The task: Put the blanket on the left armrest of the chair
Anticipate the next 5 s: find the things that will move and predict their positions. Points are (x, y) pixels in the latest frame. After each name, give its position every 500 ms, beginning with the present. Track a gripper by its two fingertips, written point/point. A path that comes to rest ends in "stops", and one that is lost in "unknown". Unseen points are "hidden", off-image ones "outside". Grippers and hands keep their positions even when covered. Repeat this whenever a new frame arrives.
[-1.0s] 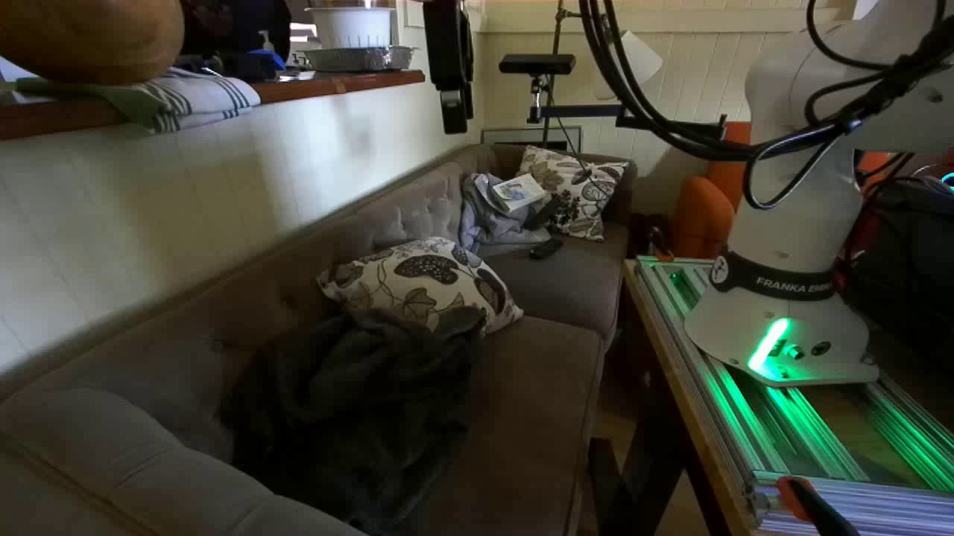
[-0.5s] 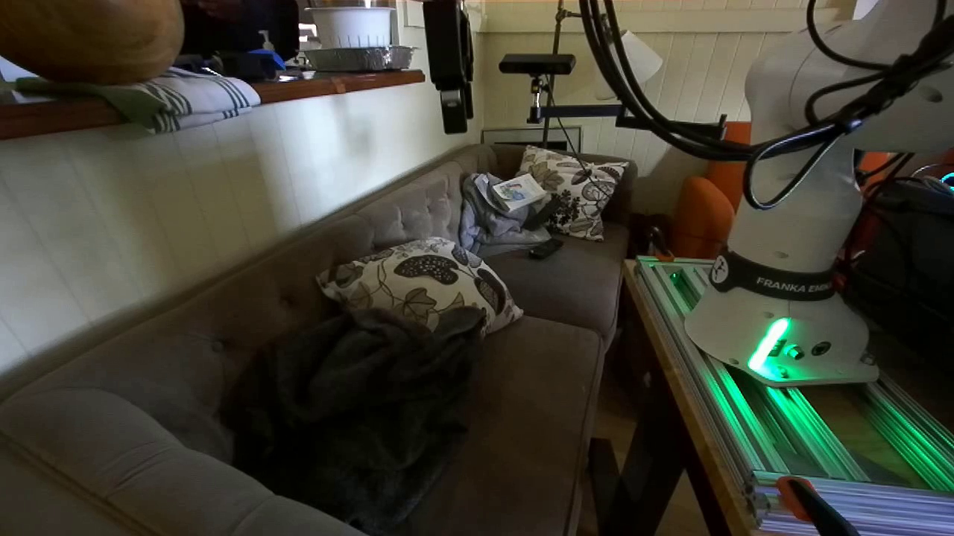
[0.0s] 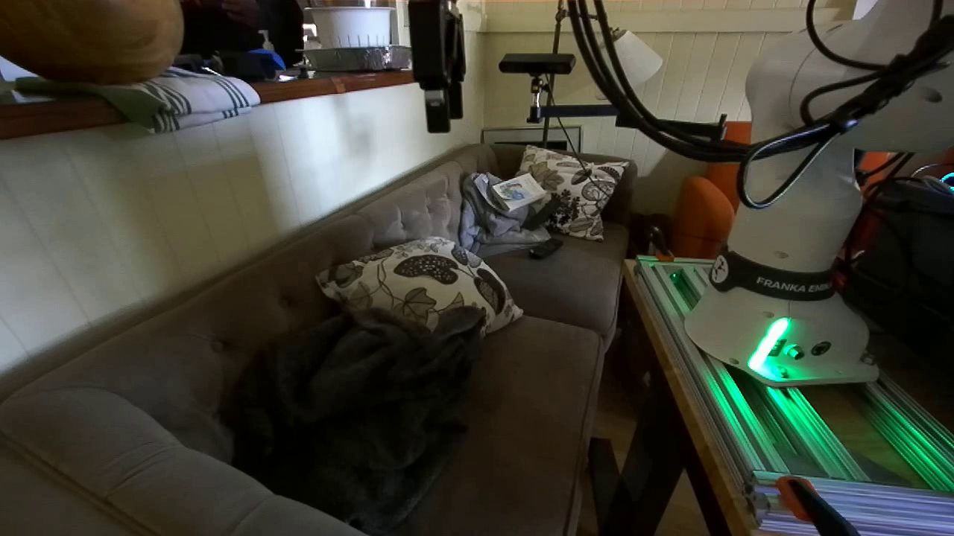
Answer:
dark gray blanket: (349, 408) (349, 408) (349, 408) (349, 408) (349, 408) (349, 408) (346, 409) (331, 414) (314, 420) (284, 431) (243, 448)
gripper: (452, 118)/(438, 132) (389, 190)/(346, 204) (392, 258)/(349, 275) (396, 293)/(356, 313) (400, 313)/(369, 330) (392, 328)/(381, 334) (370, 329)/(368, 331) (272, 328)/(268, 330) (180, 340)/(174, 344) (116, 349)/(109, 352) outside

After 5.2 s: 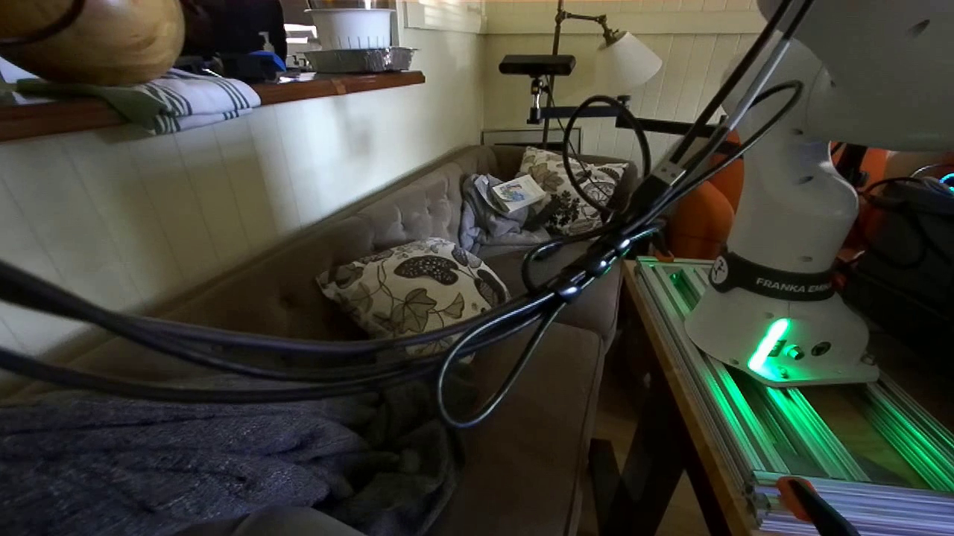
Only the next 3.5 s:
dark gray blanket: (227, 454) (218, 457) (222, 456) (230, 454) (241, 456) (266, 462) stops

